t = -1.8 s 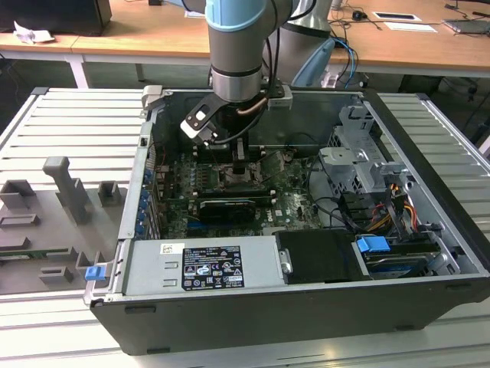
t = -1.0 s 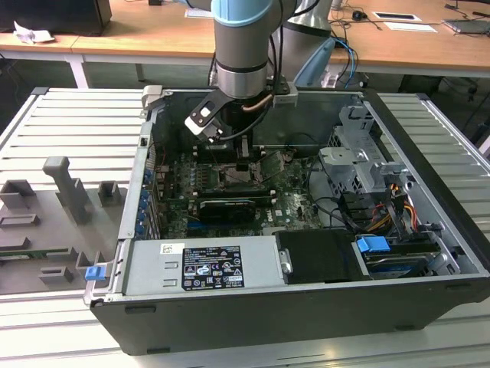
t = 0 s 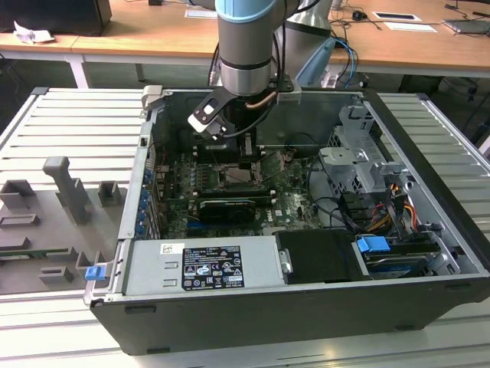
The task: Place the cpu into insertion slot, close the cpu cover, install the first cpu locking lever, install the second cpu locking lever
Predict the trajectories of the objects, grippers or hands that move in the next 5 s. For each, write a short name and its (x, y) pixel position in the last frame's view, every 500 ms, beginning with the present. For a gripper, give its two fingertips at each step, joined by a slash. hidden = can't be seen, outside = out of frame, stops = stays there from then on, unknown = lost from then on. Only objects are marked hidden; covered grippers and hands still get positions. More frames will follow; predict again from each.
gripper: (245, 171)/(245, 170) (247, 170)/(247, 169) (251, 169)/(251, 169) (251, 167)/(251, 166) (254, 166)/(254, 165) (256, 161)/(256, 161) (263, 160)/(263, 160) (272, 160)/(272, 160) (279, 159)/(279, 159) (284, 159)/(283, 159) (288, 159)/(288, 159)

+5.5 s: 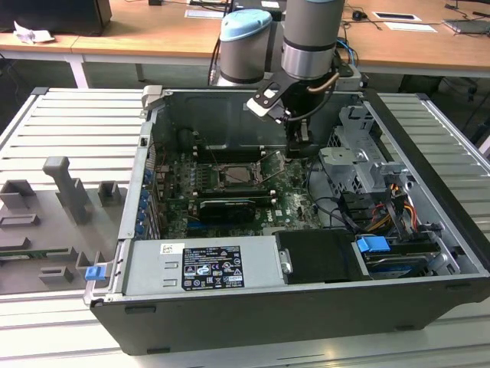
gripper: (292, 159)/(292, 159) (292, 162)/(292, 161) (289, 162)/(289, 162) (288, 162)/(288, 162) (287, 162)/(287, 162) (286, 162)/(286, 162) (286, 162)/(285, 162) (285, 162)/(285, 162) (282, 162)/(282, 162) stops

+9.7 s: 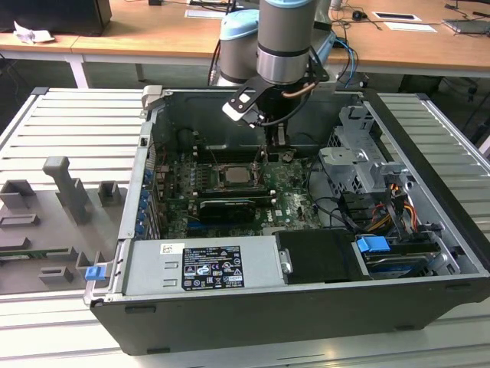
metal CPU socket cover: (260, 161) (259, 161) (258, 161) (258, 161) (255, 163) (251, 165) (246, 168) (242, 171) (239, 173) stops
gripper: (272, 163)/(272, 162) (271, 163)/(271, 163) (270, 163)/(270, 163) (269, 163)/(269, 163) (267, 163)/(267, 163) (263, 163)/(263, 163) (260, 164)/(260, 163) (255, 166)/(255, 166) (248, 169)/(248, 169) (244, 171)/(244, 171) (238, 172)/(238, 172)

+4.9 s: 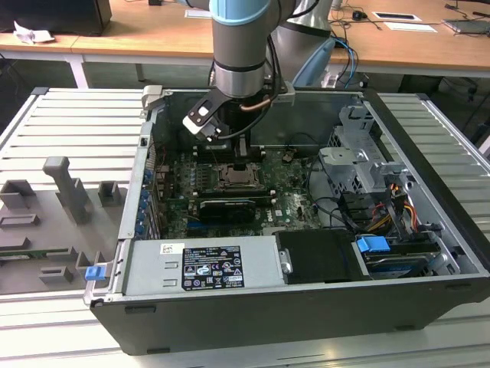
gripper: (239, 172)/(239, 172) (233, 174)/(233, 174) (231, 178)/(231, 177) (231, 176)/(231, 176) (235, 174)/(235, 174) (241, 174)/(241, 173) stops

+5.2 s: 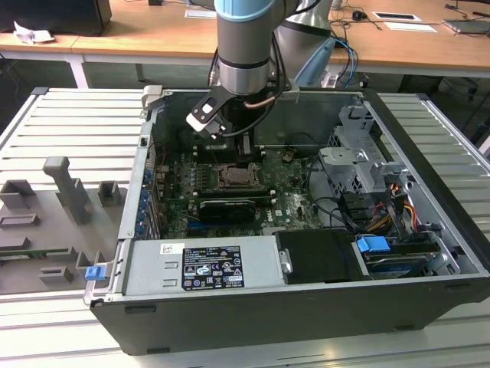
gripper: (242, 169)/(242, 169) (243, 167)/(243, 167) (243, 161)/(243, 161) (244, 156)/(244, 155) stops

